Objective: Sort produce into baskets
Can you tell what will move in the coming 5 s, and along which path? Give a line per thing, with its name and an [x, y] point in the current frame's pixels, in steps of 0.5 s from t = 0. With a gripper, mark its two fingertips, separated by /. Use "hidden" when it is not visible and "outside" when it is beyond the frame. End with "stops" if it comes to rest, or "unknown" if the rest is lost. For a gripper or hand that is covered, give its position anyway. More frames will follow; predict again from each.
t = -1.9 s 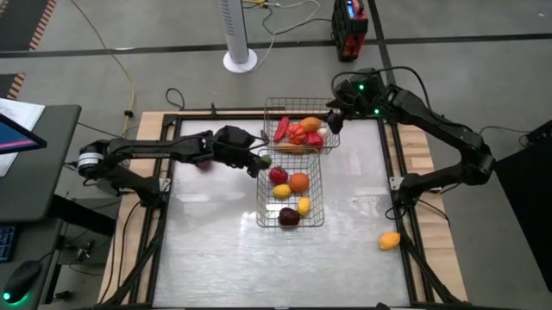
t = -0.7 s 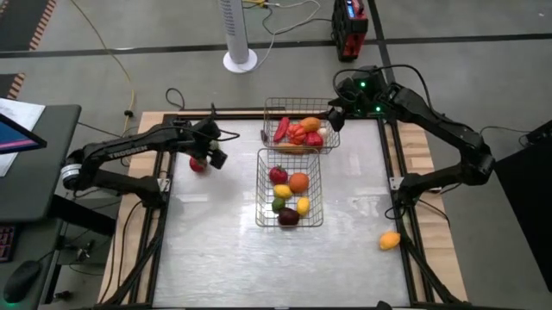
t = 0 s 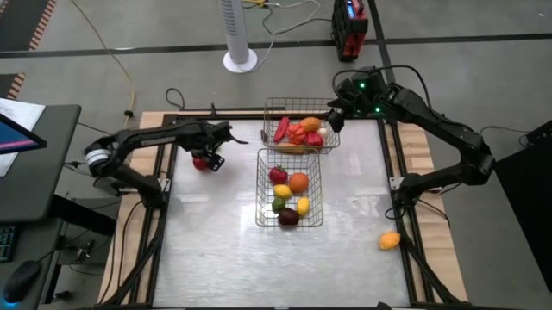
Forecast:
red pomegranate: [200, 162] [203, 169] [208, 166] [213, 164] [240, 155] [269, 162] [271, 194] [273, 216] stops
light green lime: [212, 145] hidden hidden hidden hidden [212, 145] hidden hidden [212, 145] [215, 145] [230, 146]
robot's left gripper: [194, 150]/[209, 161] [195, 164]/[211, 174] [199, 163]/[214, 173] [208, 163]/[220, 170] [231, 148]/[242, 153] [268, 156]/[276, 166] [245, 143]/[257, 154] [213, 142]/[227, 149] [206, 142]/[220, 148] stops
robot's right gripper: [319, 116]/[328, 105] [319, 117]/[327, 106] [319, 117]/[327, 106] [319, 117]/[327, 106] [319, 117]/[327, 105] [318, 116]/[326, 104] [319, 118]/[328, 106] [315, 124]/[322, 111] [313, 132]/[319, 117] stops

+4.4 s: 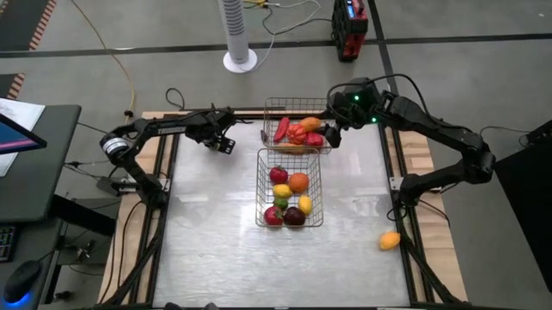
light green lime: [212, 145] [227, 146] [242, 147] [255, 148] [260, 154] [265, 160] [269, 164] stops
robot's left gripper: [207, 139]/[221, 145] [206, 141]/[217, 145] [227, 144]/[234, 146] [256, 147]/[261, 151] [252, 139]/[262, 148] [242, 122]/[247, 135] [258, 128]/[260, 138] [263, 128]/[264, 138] [264, 128]/[265, 137] [263, 133]/[265, 142] [255, 139]/[256, 149]

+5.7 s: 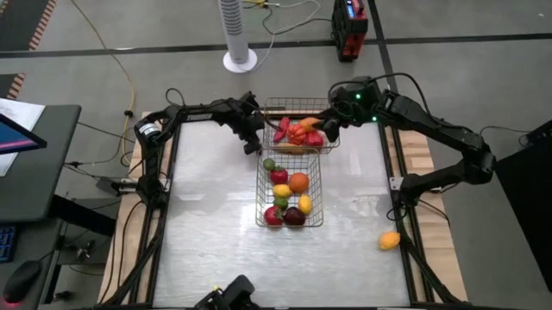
small dark eggplant: [263, 150] [261, 150] [256, 150] [250, 147] [247, 145] [246, 143] [250, 137] [258, 127] [269, 121] [283, 130] [283, 138]
robot's left gripper: [258, 141]/[260, 149] [258, 143]/[261, 151] [253, 142]/[257, 151] [250, 143]/[251, 153] [248, 138]/[247, 148] [246, 140]/[246, 144] [243, 142]/[244, 143] [251, 127]/[252, 128] [274, 120]/[275, 122] [285, 121]/[290, 129] [271, 125]/[276, 135]
robot's right gripper: [312, 126]/[321, 114] [312, 126]/[321, 114] [313, 124]/[321, 112] [313, 124]/[321, 112] [312, 125]/[320, 113] [312, 125]/[320, 113] [312, 125]/[320, 113] [314, 121]/[323, 109] [324, 130]/[333, 119] [353, 175]/[358, 157] [368, 212]/[368, 192]

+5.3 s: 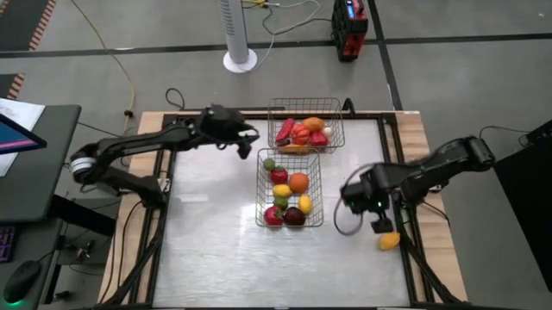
yellow-orange mango: [390, 240] [390, 240] hidden hidden [333, 190] [298, 174] [285, 185] [272, 196] stops
robot's left gripper: [255, 128]/[260, 137] [234, 119]/[241, 126] [230, 116]/[237, 123] [230, 116]/[237, 123] [226, 114]/[232, 122] [219, 131]/[226, 139] [209, 146]/[214, 151] [207, 155]/[206, 160] [210, 163]/[208, 169] [215, 175]/[213, 183] [217, 178]/[216, 186]
robot's right gripper: [379, 230]/[375, 209] [392, 254]/[382, 233] [395, 255]/[387, 237] [379, 240]/[373, 221] [325, 197]/[328, 179] [288, 178]/[294, 160] [309, 162]/[314, 145] [342, 163]/[340, 150] [363, 160]/[356, 155] [356, 148]/[354, 148] [349, 162]/[354, 160]

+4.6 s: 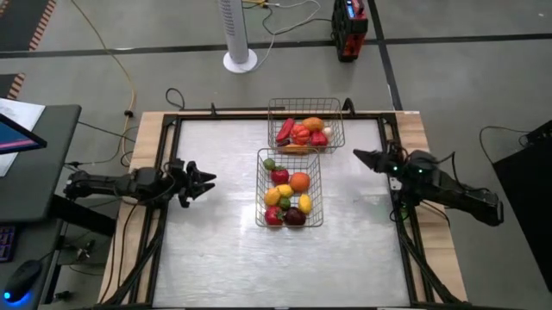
robot's right gripper: [354, 151]/[353, 150] [349, 164]/[354, 163] stops

